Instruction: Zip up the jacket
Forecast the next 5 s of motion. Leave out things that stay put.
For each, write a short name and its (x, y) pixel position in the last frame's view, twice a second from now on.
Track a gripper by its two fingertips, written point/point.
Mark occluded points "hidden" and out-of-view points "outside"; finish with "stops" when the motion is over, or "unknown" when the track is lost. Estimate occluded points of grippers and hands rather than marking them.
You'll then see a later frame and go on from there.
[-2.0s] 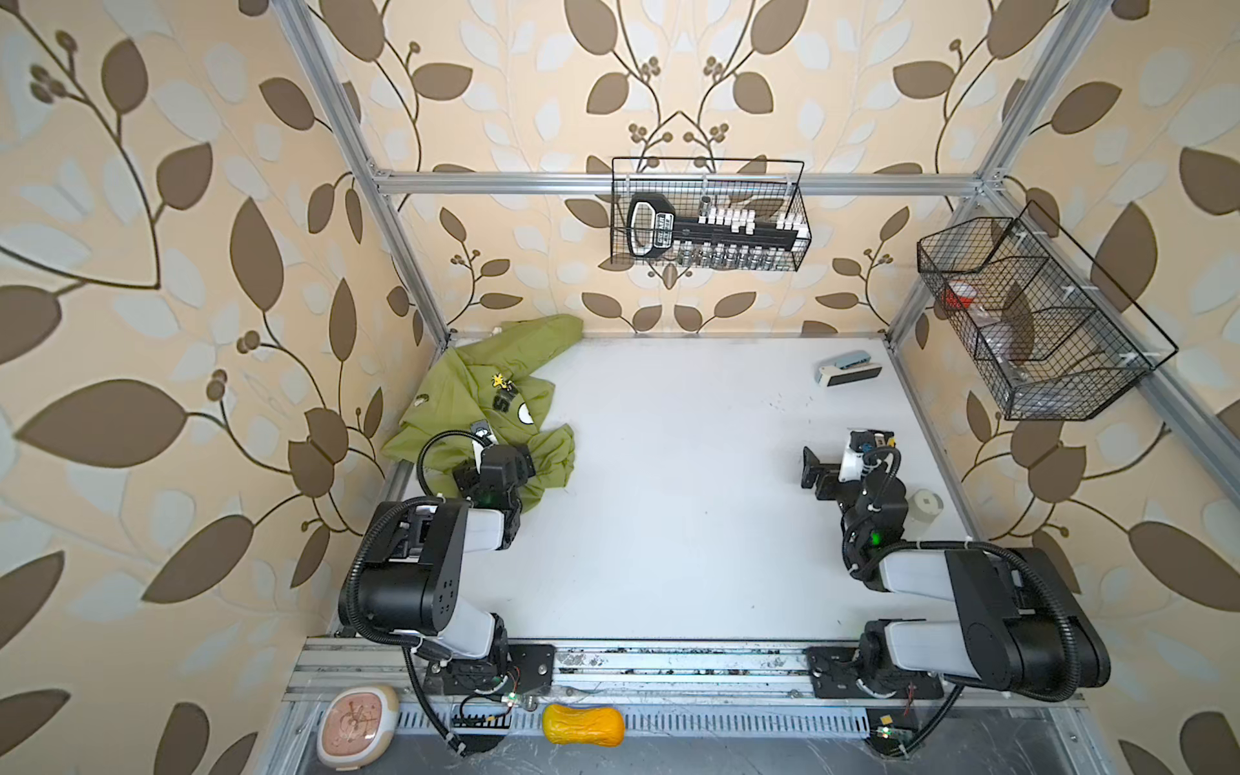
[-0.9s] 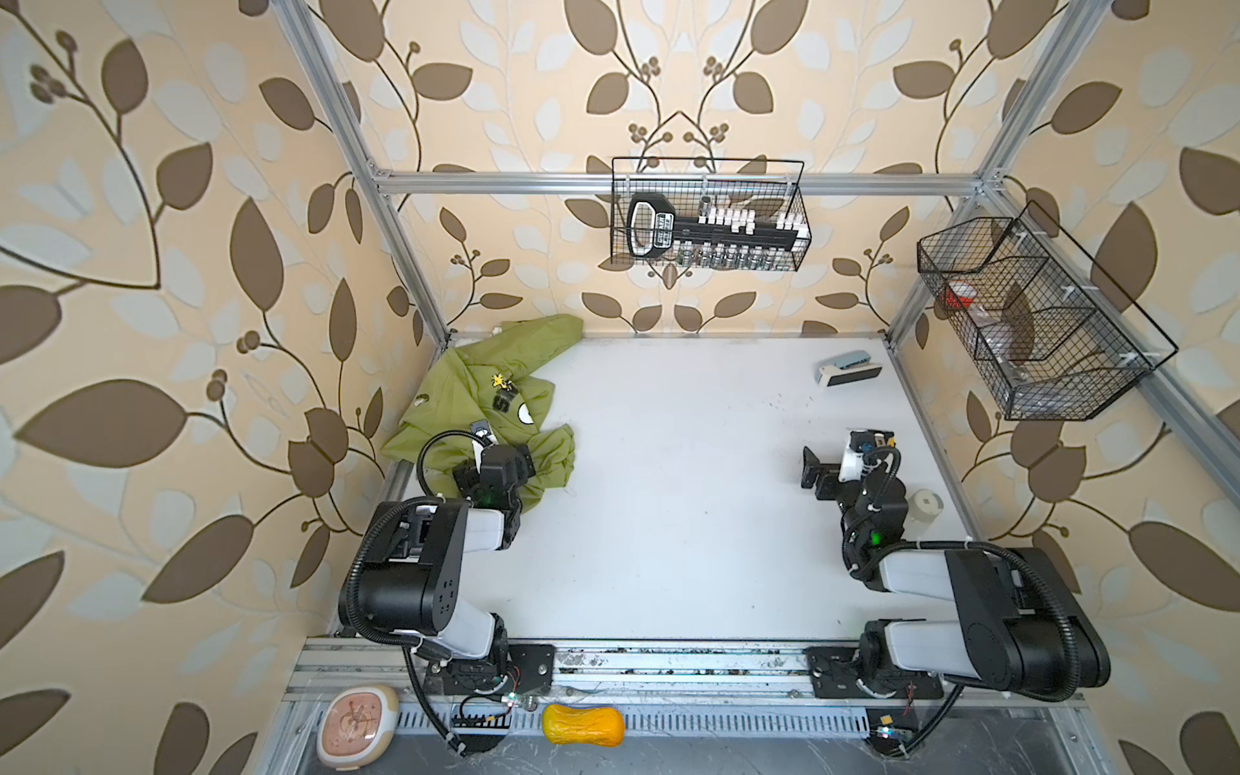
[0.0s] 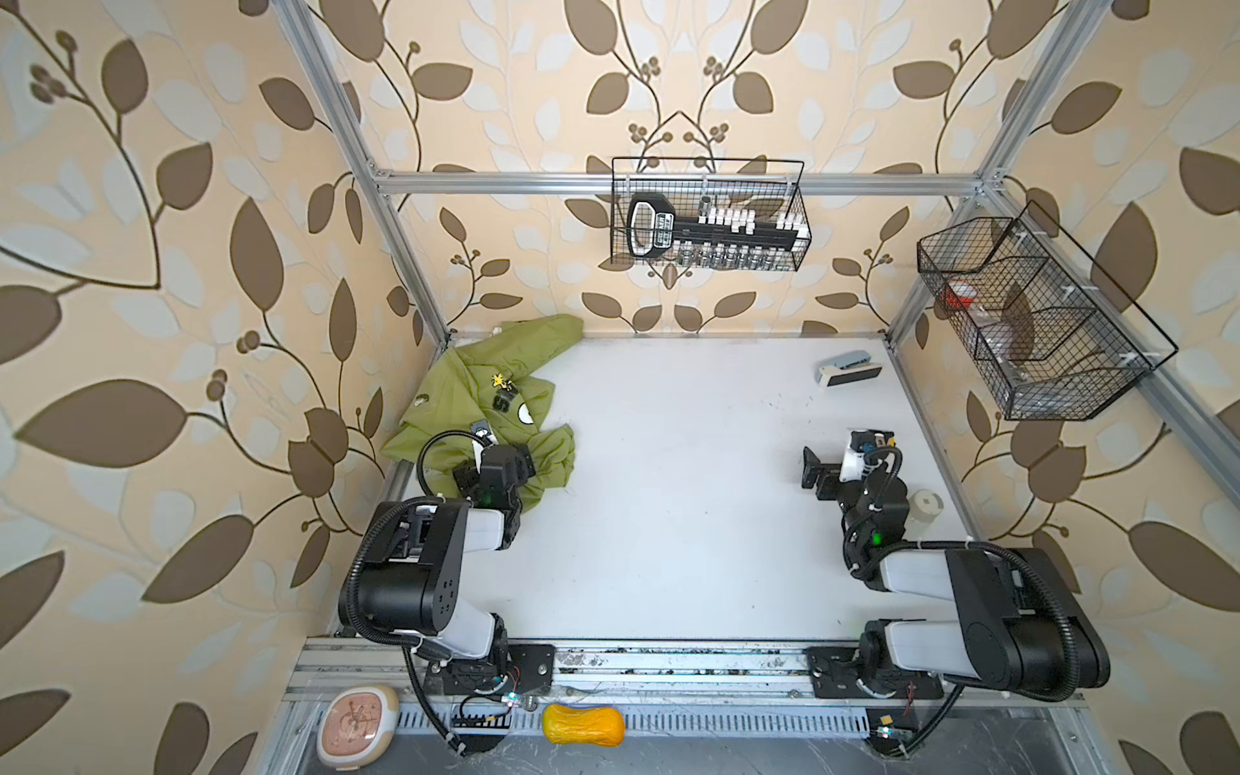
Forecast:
green jacket: (486, 420) (486, 420) (486, 420) (486, 420) (486, 420) (486, 420) (494, 426) (518, 441) (566, 449) (593, 451) (604, 453)
left gripper: (459, 477)/(527, 465) (459, 477)/(527, 465) (433, 446)/(509, 427) (459, 444)/(511, 424) (482, 451)/(519, 428) (474, 454)/(507, 432) (480, 457)/(512, 435) (524, 452)/(555, 430) (592, 438)/(624, 425) (583, 430)/(605, 415) (520, 432)/(532, 410)
right gripper: (804, 482)/(806, 449) (804, 482)/(806, 449) (833, 461)/(846, 427) (842, 468)/(851, 438) (789, 486)/(781, 454) (739, 511)/(725, 474) (755, 505)/(746, 465) (767, 504)/(757, 467) (761, 504)/(750, 468) (729, 489)/(719, 459) (691, 467)/(681, 444)

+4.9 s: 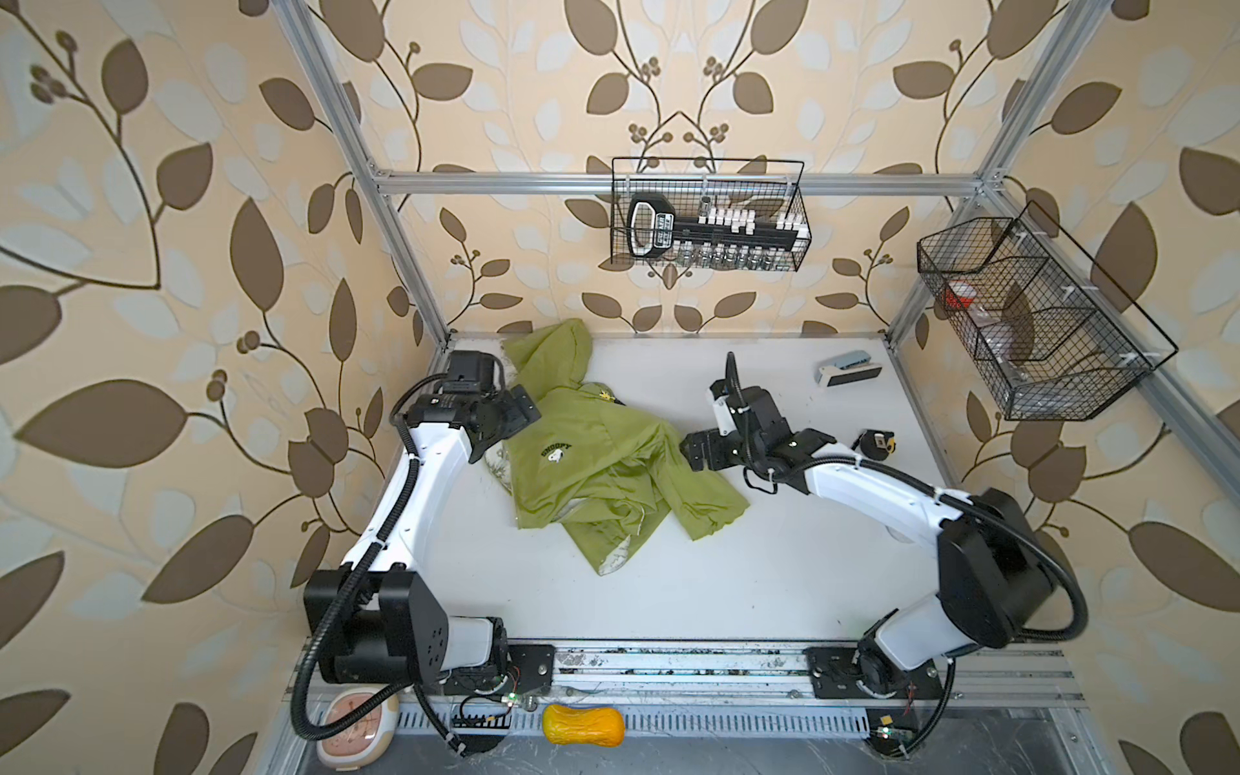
green jacket: (604, 453) (604, 453) (625, 445) (675, 448) (704, 452) (699, 449) (699, 449) (699, 449) (697, 453) (688, 453) (686, 453)
left gripper: (523, 426)/(533, 405) (497, 467)/(524, 439) (529, 407)/(548, 387) (643, 393)/(665, 380) (689, 398)/(705, 382) (648, 436)/(649, 412) (612, 498)/(618, 477) (591, 494)/(603, 477) (572, 467)/(570, 448) (573, 496)/(570, 479) (571, 487)/(572, 472)
right gripper: (692, 467)/(682, 444) (685, 469)/(675, 447) (719, 457)/(711, 436) (784, 466)/(780, 446) (794, 471)/(789, 448) (730, 482)/(718, 455) (665, 490)/(651, 468) (643, 461)/(632, 442) (620, 420)/(606, 403) (624, 418)/(614, 403) (617, 445)/(604, 430)

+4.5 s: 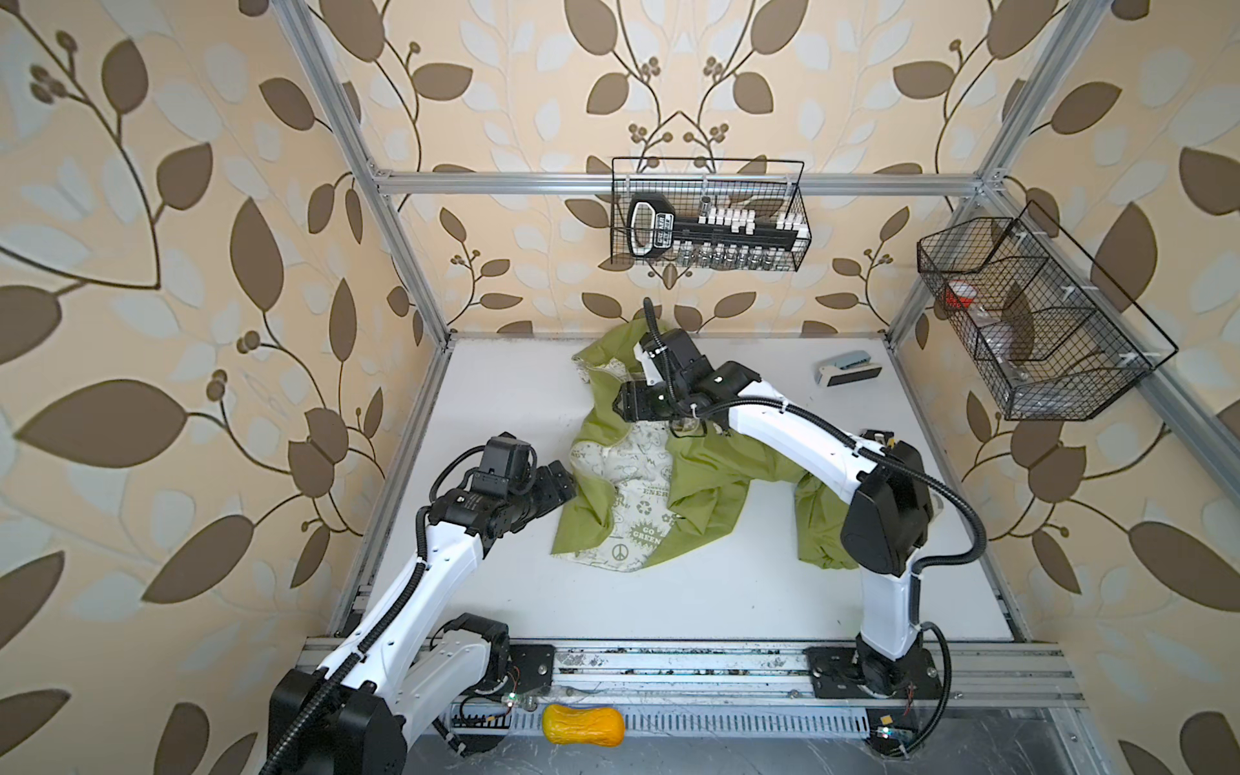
left gripper: (573, 496)/(570, 479) (571, 487)/(572, 472) (569, 478)/(575, 465) (567, 471)/(577, 459) (566, 470)/(576, 458) (566, 463)/(577, 449) (579, 451)/(593, 438) (601, 457)/(618, 448) (603, 446)/(612, 434) stops
right gripper: (624, 418)/(614, 403) (617, 445)/(604, 430) (610, 471)/(595, 457) (602, 494)/(585, 481) (592, 501)/(579, 492) (597, 506)/(585, 500) (608, 533)/(599, 527) (637, 523)/(628, 513) (645, 480)/(635, 469) (632, 480)/(620, 469) (626, 492)/(622, 482)

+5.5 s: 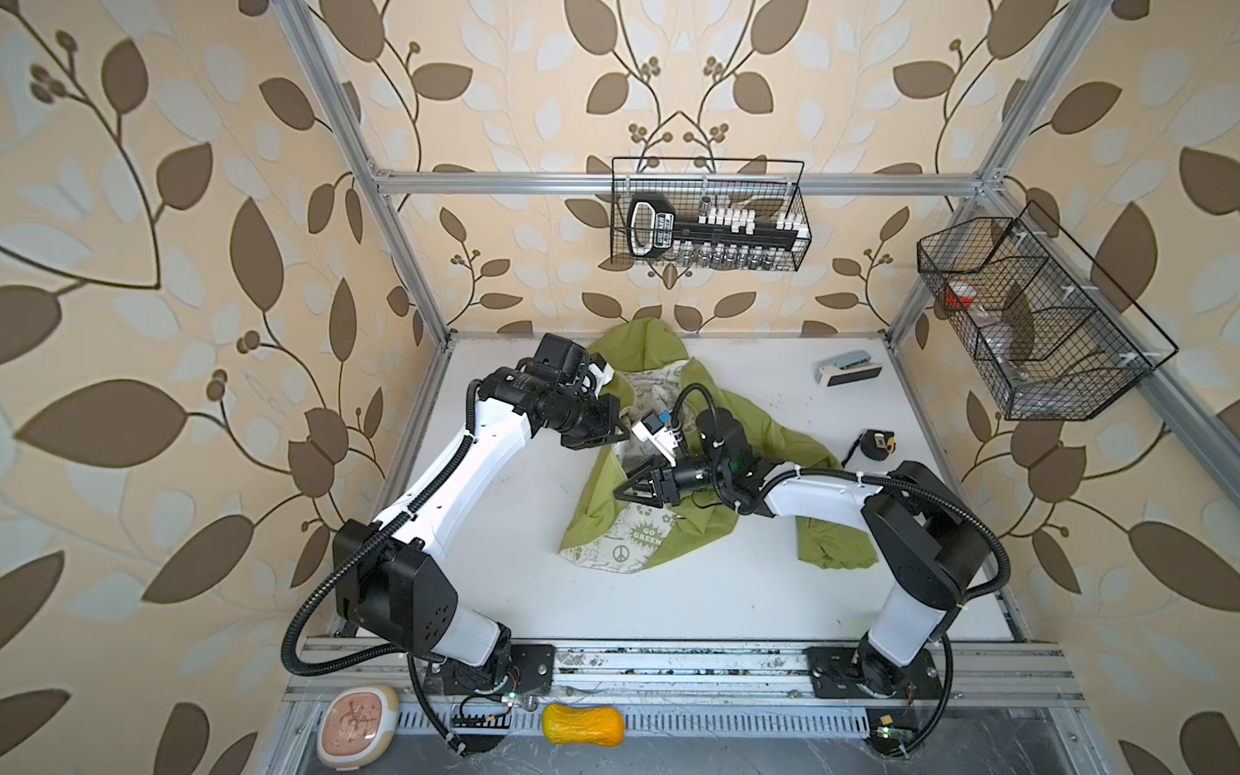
left gripper: (620, 442)/(630, 432) (614, 446)/(624, 436) (610, 464)/(621, 455) (610, 473)/(621, 465) (612, 474)/(624, 466) (615, 473)/(627, 466) (618, 476)/(630, 468) (618, 495)/(629, 486) (618, 514)/(628, 503) (616, 534)/(625, 522) (604, 558)/(613, 546)
right gripper: (618, 498)/(614, 490) (626, 517)/(620, 510) (616, 534)/(609, 528) (615, 538)/(607, 532) (617, 542)/(609, 536) (619, 552)/(611, 545) (623, 560)/(615, 552) (638, 559)/(629, 551) (653, 559)/(643, 551) (661, 558)/(651, 551) (644, 561)/(634, 553)

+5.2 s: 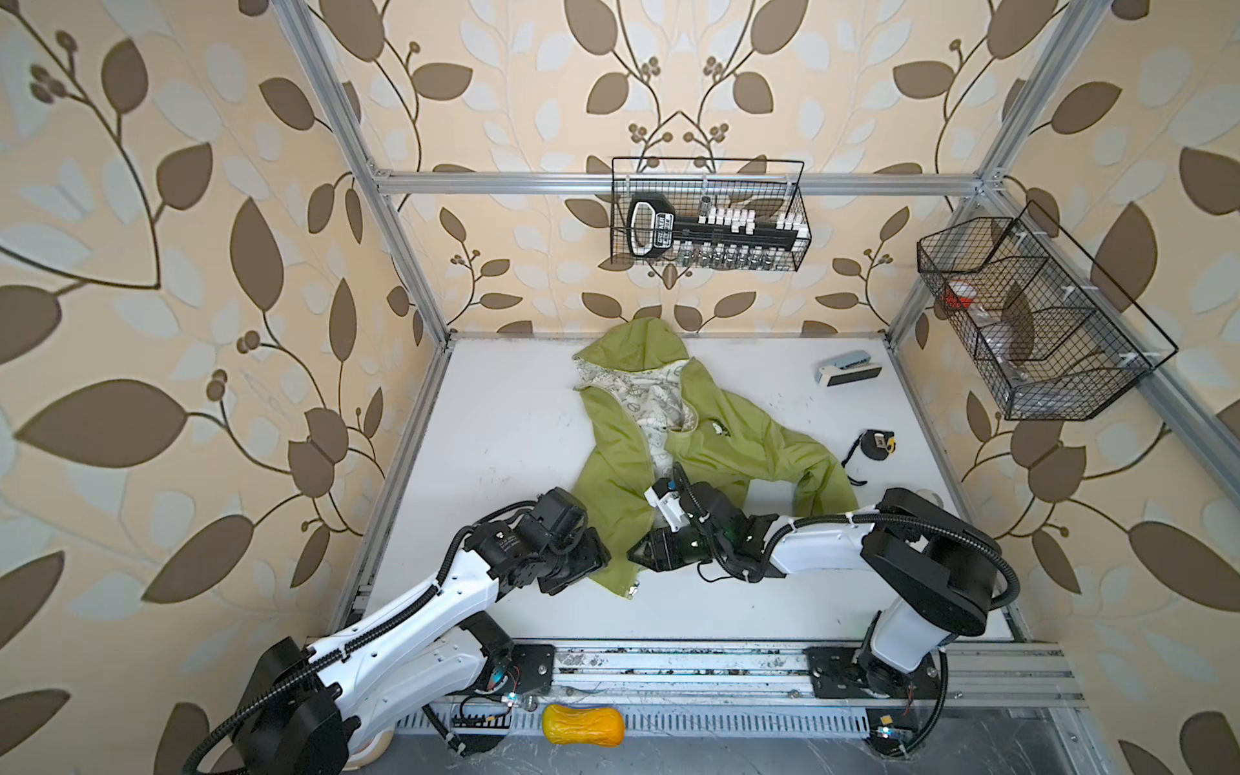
left gripper: (599, 568)/(608, 556) (603, 559)/(611, 546) (606, 551)/(614, 535) (610, 542)/(616, 525) (611, 502)/(623, 482) (610, 480)/(622, 458) (608, 471)/(619, 448) (604, 461)/(614, 440) (608, 461)/(618, 442) (613, 459)/(621, 444) (620, 458)/(625, 446)
right gripper: (637, 562)/(628, 554) (626, 550)/(617, 541) (615, 537)/(607, 528) (604, 525)/(597, 515) (605, 477)/(596, 468) (610, 452)/(602, 443) (613, 442)/(605, 433) (614, 440)/(606, 430) (616, 442)/(608, 432) (619, 444)/(611, 434) (624, 448)/(616, 438)

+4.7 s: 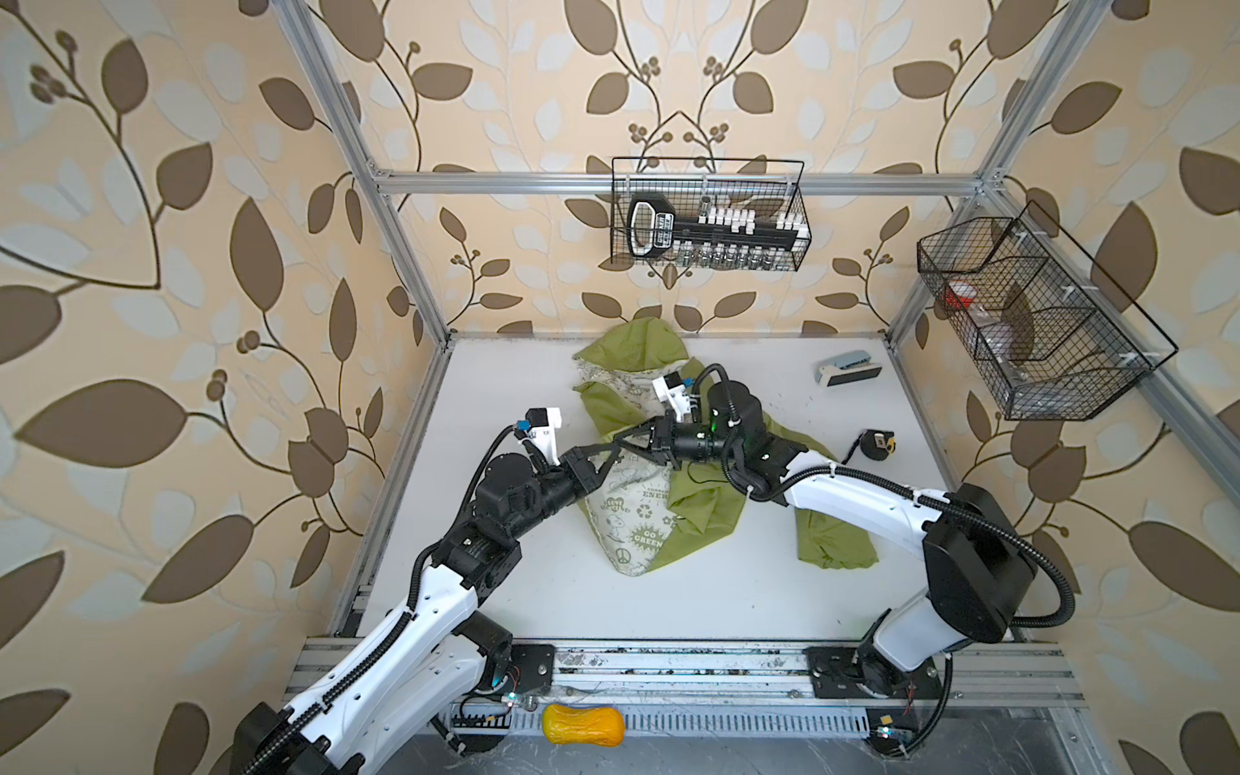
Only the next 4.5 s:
left gripper: (616, 457)/(622, 444) (624, 459)/(628, 448) (628, 463)/(632, 450) (632, 463)/(634, 452) (633, 467)/(634, 456) (601, 473)/(605, 460) (585, 483)/(588, 468) (575, 489)/(580, 473) stops
right gripper: (620, 446)/(612, 436) (628, 449)/(620, 440) (637, 448)/(632, 440) (638, 450)/(630, 442) (643, 452)/(635, 444) (689, 435)/(677, 423) (676, 453)/(663, 437) (684, 460)/(670, 441) (716, 454)/(704, 436) (740, 449)/(728, 432)

